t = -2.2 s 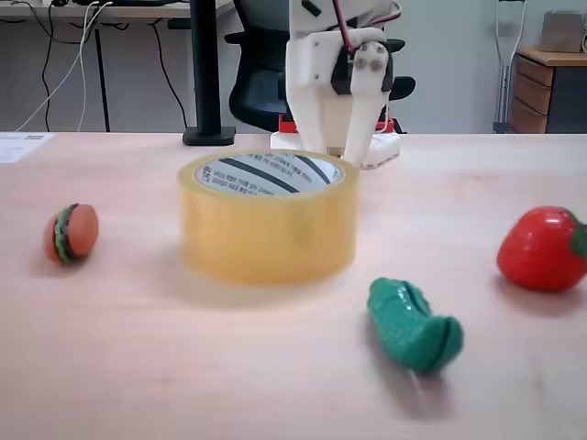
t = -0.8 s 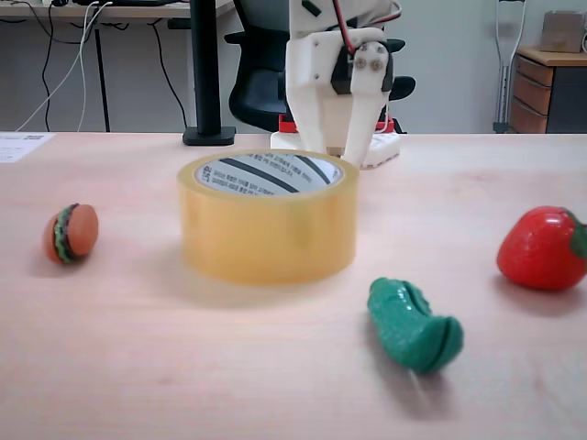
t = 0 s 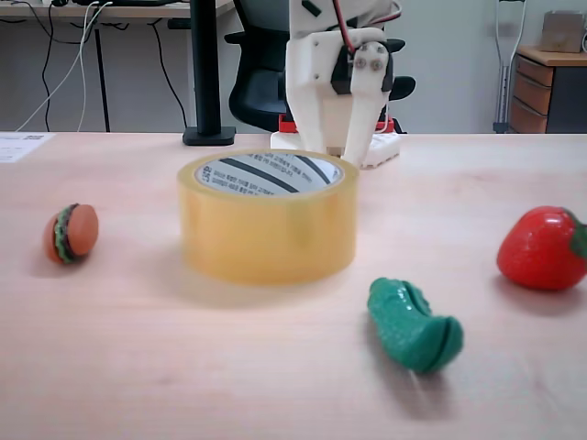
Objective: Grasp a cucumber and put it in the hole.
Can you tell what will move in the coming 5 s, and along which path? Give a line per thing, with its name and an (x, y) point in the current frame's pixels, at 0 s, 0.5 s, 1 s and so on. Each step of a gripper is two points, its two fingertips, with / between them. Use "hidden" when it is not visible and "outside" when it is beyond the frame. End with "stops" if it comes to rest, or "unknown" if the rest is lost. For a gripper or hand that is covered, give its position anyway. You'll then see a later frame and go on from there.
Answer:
white robot gripper: (327, 195)/(341, 195) (327, 195)/(341, 195) (327, 197)/(341, 197) (327, 197)/(340, 197) (325, 170)/(338, 170) (323, 127)/(335, 126) (320, 88)/(332, 87) (316, 94)/(329, 91) (324, 133)/(346, 128) (366, 167)/(417, 167) (397, 195)/(502, 198)

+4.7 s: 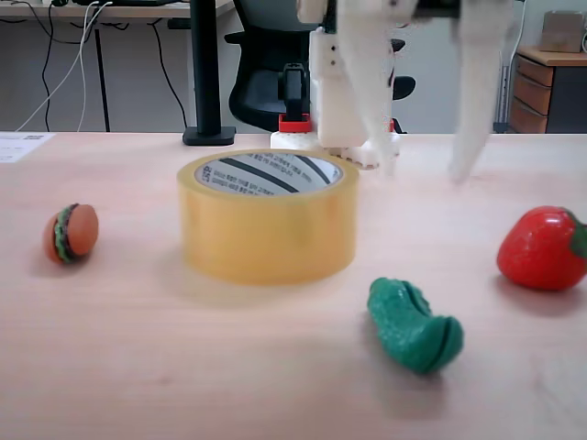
green toy cucumber: (413, 328) (413, 328) (413, 328) (413, 328) (413, 328) (413, 328) (413, 328) (413, 328) (385, 323) (375, 311) (367, 285)
white robot gripper: (389, 177)/(456, 181) (402, 206)/(533, 209) (404, 243)/(575, 238) (367, 255)/(537, 253) (341, 286)/(538, 279) (323, 321)/(524, 301) (319, 351)/(510, 330) (328, 349)/(467, 344) (342, 338)/(410, 334) (334, 328)/(399, 317) (326, 303)/(389, 288)

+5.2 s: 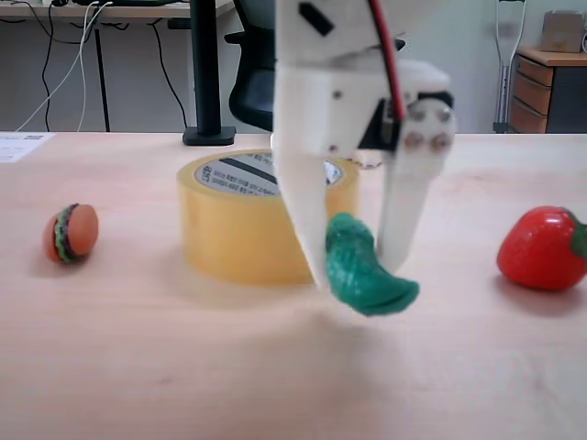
green toy cucumber: (364, 270) (365, 181) (303, 94) (269, 69) (272, 76) (256, 102) (263, 186) stops
white robot gripper: (322, 290)/(385, 274) (323, 204)/(385, 188) (273, 124)/(325, 119) (247, 100)/(289, 104) (253, 104)/(293, 108) (239, 110)/(291, 113) (240, 104)/(345, 107) (249, 84)/(353, 87) (270, 90)/(353, 94) (278, 121)/(358, 124) (277, 155)/(365, 157)

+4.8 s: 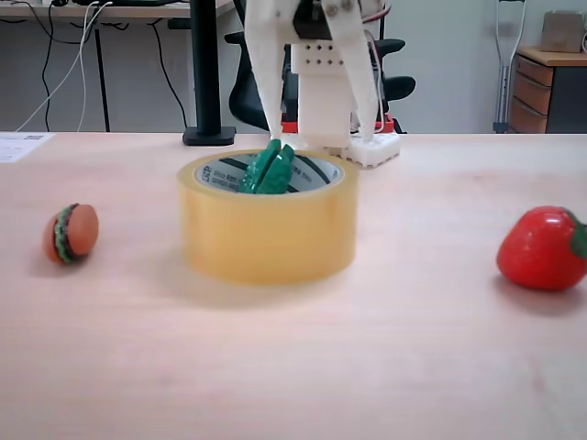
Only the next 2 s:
white robot gripper: (277, 142)/(368, 141) (278, 175)/(361, 180) (280, 194)/(365, 200) (283, 195)/(354, 201) (287, 195)/(330, 198)

